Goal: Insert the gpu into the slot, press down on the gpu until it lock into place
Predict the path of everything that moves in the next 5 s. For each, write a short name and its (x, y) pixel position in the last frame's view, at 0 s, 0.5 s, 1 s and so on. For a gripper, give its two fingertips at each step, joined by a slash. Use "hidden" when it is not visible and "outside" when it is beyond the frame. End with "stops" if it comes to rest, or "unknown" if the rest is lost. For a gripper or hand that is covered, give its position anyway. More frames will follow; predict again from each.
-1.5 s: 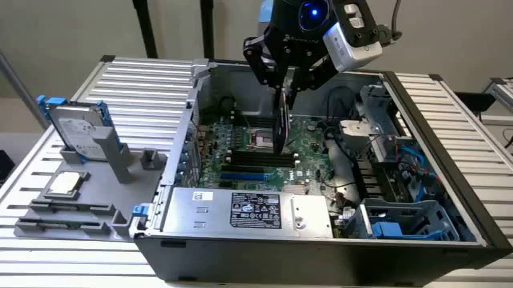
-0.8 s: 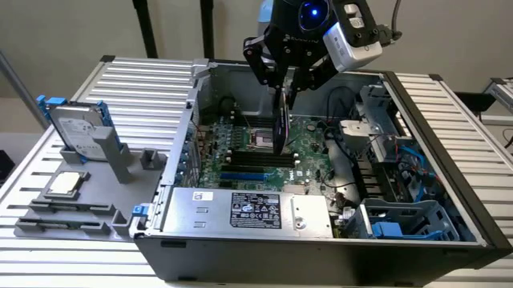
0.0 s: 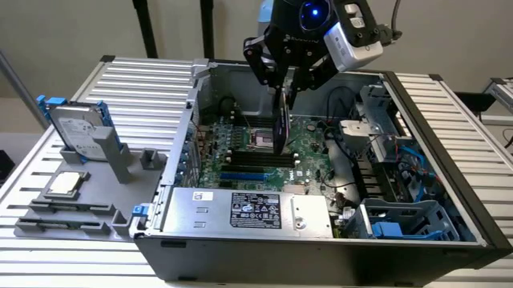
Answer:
graphics card with black cooler: (281, 118) (280, 119) (280, 119) (279, 120) (278, 120) (276, 120) (275, 120) (274, 121) (273, 123) stops
gripper: (287, 105)/(276, 104) (286, 106)/(276, 105) (285, 107)/(275, 107) (284, 107)/(274, 108) (283, 109)/(274, 110) (282, 110)/(273, 112) (281, 111)/(273, 114) (280, 112)/(273, 116) (280, 114)/(273, 118) (279, 116)/(273, 120) (280, 118)/(274, 123)

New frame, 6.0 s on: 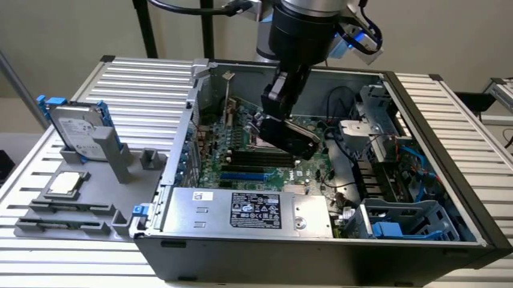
graphics card with black cooler: (271, 127) (271, 128) (271, 129) (272, 130) (271, 131) (270, 132) (266, 134) (260, 137) (250, 140) (247, 143) (244, 147)
gripper: (280, 121)/(276, 127) (280, 121)/(277, 127) (280, 121)/(278, 128) (281, 122)/(279, 128) (281, 123)/(280, 130) (280, 125)/(280, 132) (278, 127)/(279, 134) (268, 129)/(269, 136) (259, 132)/(259, 139) (256, 136)/(256, 143) (253, 140)/(253, 147)

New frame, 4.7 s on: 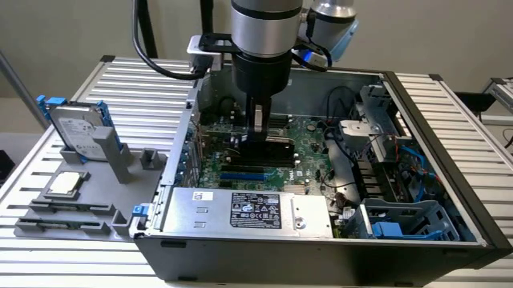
graphics card with black cooler: (245, 144) (244, 148) (243, 151) (242, 154) (241, 158) (240, 160) (239, 161) stops
gripper: (255, 137)/(255, 145) (253, 141)/(253, 148) (253, 144)/(252, 152) (252, 148)/(252, 155) (251, 151)/(251, 158) (250, 154)/(250, 161) (249, 155)/(249, 162) stops

